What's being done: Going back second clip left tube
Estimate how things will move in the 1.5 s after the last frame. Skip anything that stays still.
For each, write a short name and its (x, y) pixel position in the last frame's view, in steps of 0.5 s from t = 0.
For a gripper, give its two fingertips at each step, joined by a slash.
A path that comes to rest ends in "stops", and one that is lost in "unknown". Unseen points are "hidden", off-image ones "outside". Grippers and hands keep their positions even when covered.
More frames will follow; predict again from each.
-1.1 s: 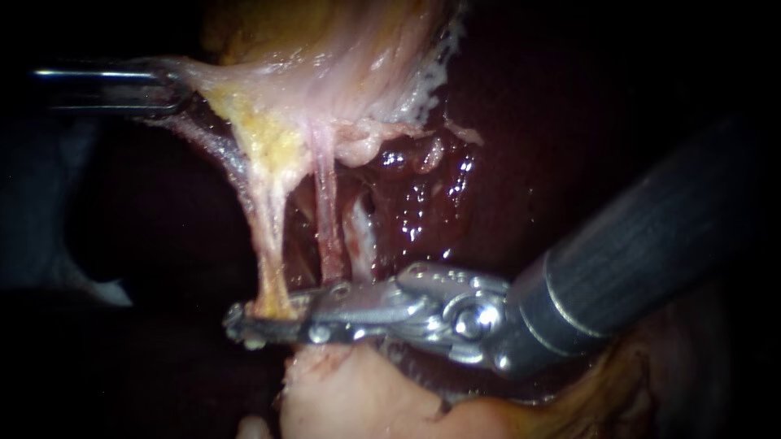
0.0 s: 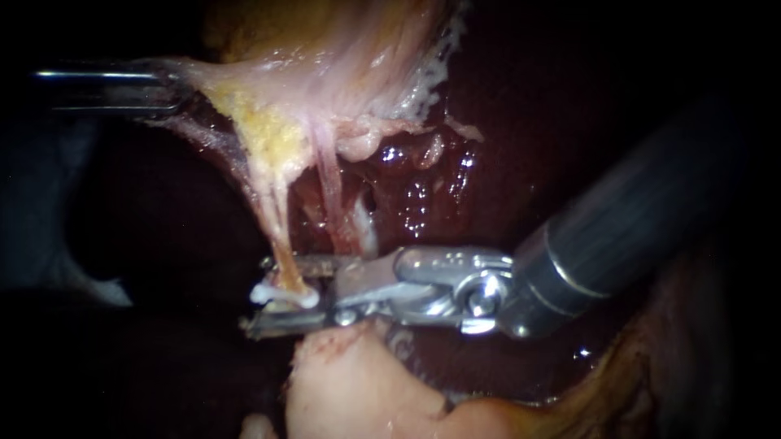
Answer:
white surgical clip: (283, 295) (284, 295) (284, 295) (308, 299)
gallbladder with two tubes: (315, 101) (315, 101) (315, 101) (342, 109)
left gripper: (190, 84)/(187, 105) (190, 84)/(187, 105) (192, 85)/(188, 106) (239, 104)/(234, 123)
right gripper: (265, 265)/(244, 327) (364, 227)/(355, 306) (481, 209)/(477, 289) (485, 206)/(481, 286)

